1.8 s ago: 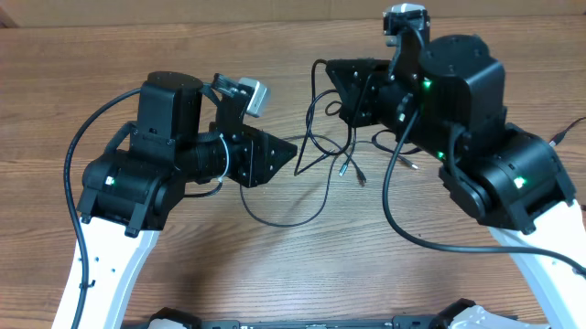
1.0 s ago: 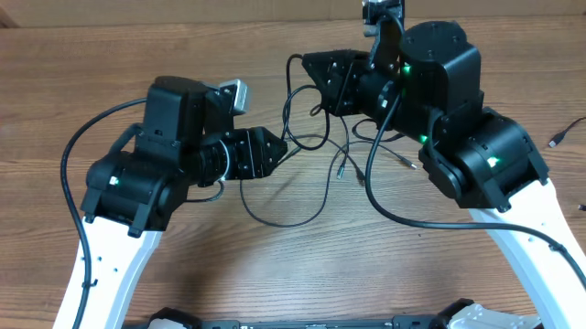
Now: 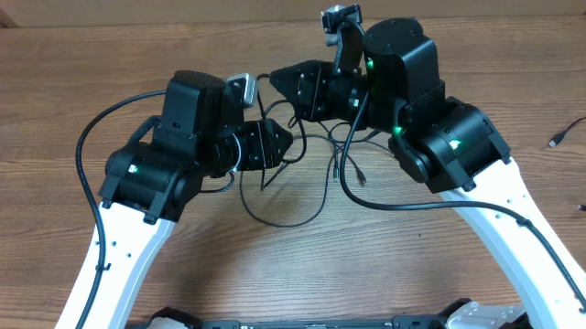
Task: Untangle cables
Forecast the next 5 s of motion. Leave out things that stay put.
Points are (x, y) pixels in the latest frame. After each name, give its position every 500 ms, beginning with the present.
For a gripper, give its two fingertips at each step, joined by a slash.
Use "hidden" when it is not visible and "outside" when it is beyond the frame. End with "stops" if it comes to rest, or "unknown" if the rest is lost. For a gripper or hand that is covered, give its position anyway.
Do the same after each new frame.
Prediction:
black cable with silver plugs: (293, 133) (288, 128) (285, 128) (283, 156) (279, 200) (278, 208) (278, 208) (285, 208) (292, 208) stops
robot's left gripper: (266, 140)/(290, 137) (266, 143)/(288, 140) (262, 142)/(285, 139) (260, 146)/(283, 143) (251, 165)/(274, 162) (260, 215)/(278, 214) (272, 242)/(291, 244) (252, 238)/(271, 240) (268, 230)/(281, 234) (291, 225)/(305, 231) (295, 225)/(307, 232)
robot's right gripper: (275, 80)/(275, 80) (273, 78)/(273, 78) (277, 67)/(277, 67) (344, 42)/(344, 42) (354, 84)/(395, 86) (359, 126)/(403, 126) (336, 166)/(373, 164) (327, 190)/(359, 178) (326, 190)/(357, 176) stops

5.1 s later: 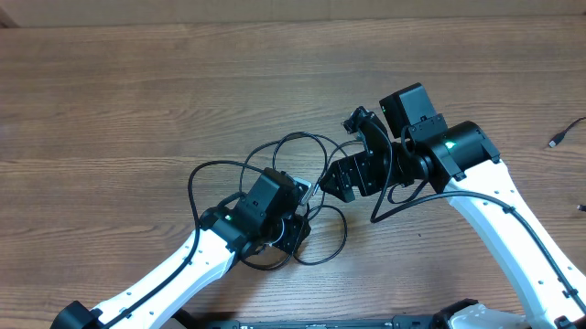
black cable with silver plugs: (295, 209) (295, 209) (295, 209) (296, 210) (295, 211) (296, 211) (297, 212) (299, 212) (301, 208) (302, 198) (298, 192)
robot's left gripper: (295, 225)/(308, 231) (297, 229)/(305, 232) (305, 231)/(309, 233) (308, 229)/(313, 231) (302, 210)/(311, 214) (289, 226)/(300, 230) (306, 227)/(318, 235) (309, 238)/(310, 239) (311, 230)/(311, 230) (307, 208)/(307, 208) (305, 187)/(305, 187)
robot's right gripper: (324, 186)/(358, 173) (324, 187)/(358, 173) (323, 187)/(358, 173) (328, 200)/(365, 187) (332, 209)/(367, 190) (331, 208)/(365, 189) (329, 207)/(363, 188) (330, 208)/(363, 189) (334, 205)/(369, 186) (327, 190)/(361, 168) (320, 176)/(353, 153)

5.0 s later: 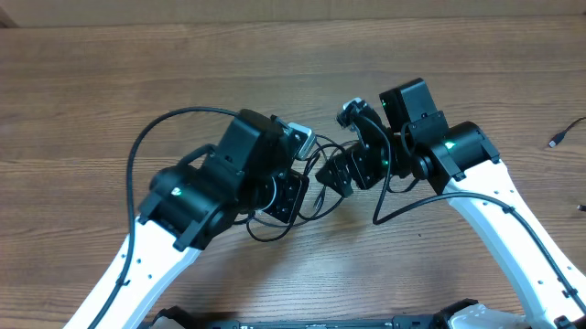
black cable with silver plugs: (298, 192) (309, 187) (339, 164) (362, 138) (287, 237) (299, 250) (307, 236) (283, 245) (276, 253) (275, 258) (275, 263)
robot's left gripper: (305, 187)/(305, 187) (316, 198)/(316, 198) (314, 203)/(315, 203) (288, 205)/(289, 205) (260, 205)/(261, 206) (275, 184)/(277, 185) (292, 144)/(293, 145) (282, 122)/(284, 123) (272, 141)/(285, 147) (242, 170)/(257, 174) (230, 182)/(245, 185)
robot's right gripper: (320, 176)/(353, 153) (332, 128)/(344, 127) (354, 105)/(366, 107) (404, 83)/(434, 101) (434, 77)/(472, 102) (339, 147)/(355, 118) (292, 191)/(290, 142) (292, 195)/(283, 142) (291, 195)/(298, 160) (272, 192)/(304, 189) (258, 208)/(288, 216)

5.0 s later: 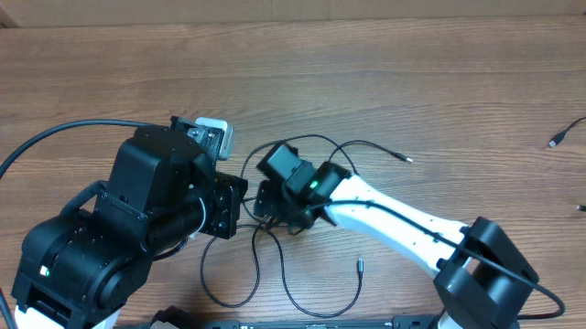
black cable with silver plugs: (275, 263) (283, 246) (316, 191) (362, 151) (357, 148) (350, 149) (348, 151) (352, 150) (355, 151) (359, 152) (353, 163)
robot's left gripper: (230, 182)/(245, 185) (225, 187)/(241, 191) (223, 186)/(240, 190) (246, 154)/(264, 159) (298, 162)/(312, 174) (316, 160)/(326, 178) (327, 162)/(327, 163) (335, 145)/(335, 147) (348, 154)/(355, 173) (357, 156)/(357, 156) (331, 139)/(331, 139)
robot's right gripper: (258, 208)/(288, 216) (263, 191)/(263, 191) (318, 70)/(318, 70) (404, 32)/(404, 32) (390, 24)/(390, 24) (375, 35)/(375, 35) (355, 47)/(355, 47) (353, 42)/(353, 42) (348, 38)/(348, 38) (349, 35)/(349, 35) (383, 38)/(384, 45)

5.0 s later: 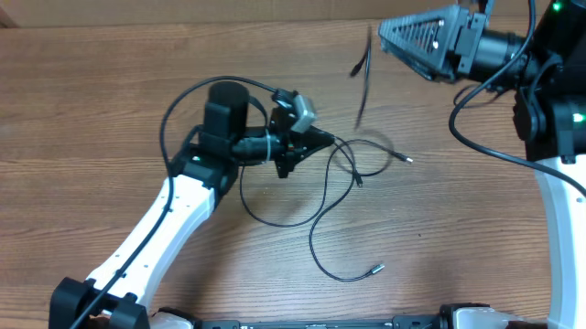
black cable with silver plugs: (353, 163) (343, 178) (337, 180) (332, 180) (334, 166) (337, 153) (352, 138) (418, 118) (489, 123) (549, 143) (547, 147)
robot's left gripper: (331, 139)/(331, 139) (313, 138)/(316, 148) (311, 152)/(313, 162) (298, 146)/(300, 151) (263, 151)/(270, 158) (252, 154)/(261, 159) (251, 158)/(260, 163) (248, 157)/(257, 162) (257, 153)/(264, 156) (271, 139)/(277, 141) (273, 141)/(281, 145)
robot's right gripper: (383, 38)/(384, 45) (372, 97)/(396, 111) (355, 126)/(389, 136) (300, 94)/(329, 112) (276, 113)/(276, 113) (281, 75)/(281, 75) (344, 19)/(344, 19) outside outside outside outside

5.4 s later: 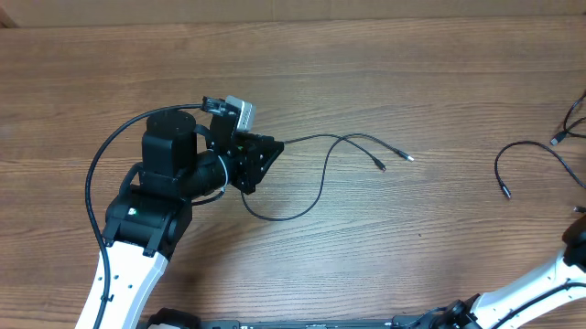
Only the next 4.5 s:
black cable with silver plugs: (545, 151) (545, 151) (545, 151) (547, 153) (547, 153) (547, 153) (547, 153) (547, 158) (559, 140) (558, 140)
black cable with wide plug: (568, 131) hidden hidden (568, 131) hidden (568, 131) (568, 131) (575, 119) stops
robot's left gripper: (275, 141)/(282, 145) (288, 150)/(294, 155) (289, 154)/(295, 159) (286, 156)/(292, 161) (286, 160)/(291, 164) (284, 171)/(289, 175) stops
robot's right gripper: outside (482, 145)/(518, 164) (495, 158)/(515, 166) (497, 164)/(526, 179) (519, 134)/(558, 146) (490, 178)/(522, 198) (497, 175)/(529, 198) (507, 188)/(507, 188) (532, 154)/(532, 154) outside

